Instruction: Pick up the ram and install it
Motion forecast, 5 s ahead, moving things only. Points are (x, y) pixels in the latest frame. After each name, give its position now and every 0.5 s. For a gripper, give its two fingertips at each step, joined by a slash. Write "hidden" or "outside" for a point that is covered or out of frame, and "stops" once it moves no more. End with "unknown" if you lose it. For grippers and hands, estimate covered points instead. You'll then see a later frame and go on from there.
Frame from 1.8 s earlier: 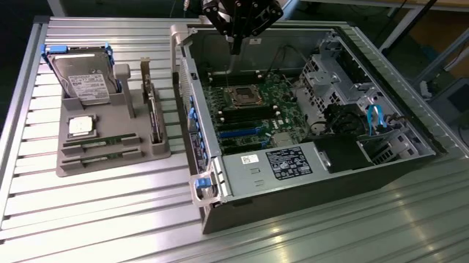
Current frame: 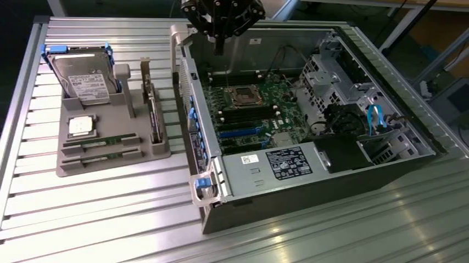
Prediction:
gripper: (200, 59)/(200, 59) (193, 60)/(193, 60) (186, 60)/(185, 60) (178, 60)/(178, 60) (170, 60)/(170, 60) (162, 61)/(162, 61) (153, 61)/(153, 61) (144, 61)/(144, 61) (138, 62)/(138, 62) (129, 62)/(129, 62) (123, 62)/(122, 62)

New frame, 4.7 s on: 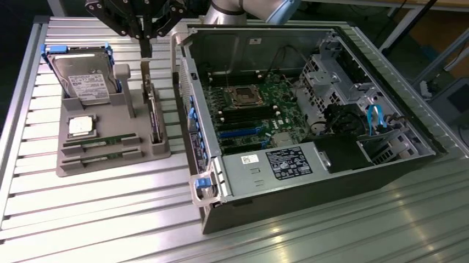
gripper: (126, 62)/(126, 62) (120, 62)/(120, 62) (115, 63)/(115, 63) (108, 63)/(108, 63) (102, 63)/(101, 63) (96, 63)/(95, 63) (87, 64)/(86, 64) (80, 64)/(80, 64) stops

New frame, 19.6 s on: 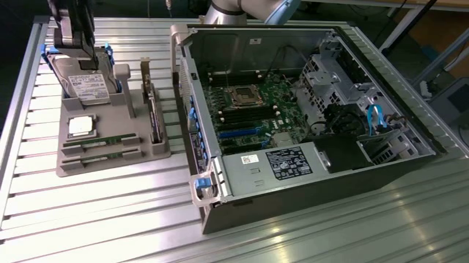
gripper: (70, 75)/(70, 75) (70, 75)/(70, 75) (70, 75)/(70, 75) (70, 74)/(70, 77) (70, 72)/(69, 79) (72, 76)/(71, 82) (74, 80)/(73, 87) (77, 85)/(76, 92) (79, 91)/(79, 97) (81, 95)/(81, 102) (84, 100)/(83, 106)

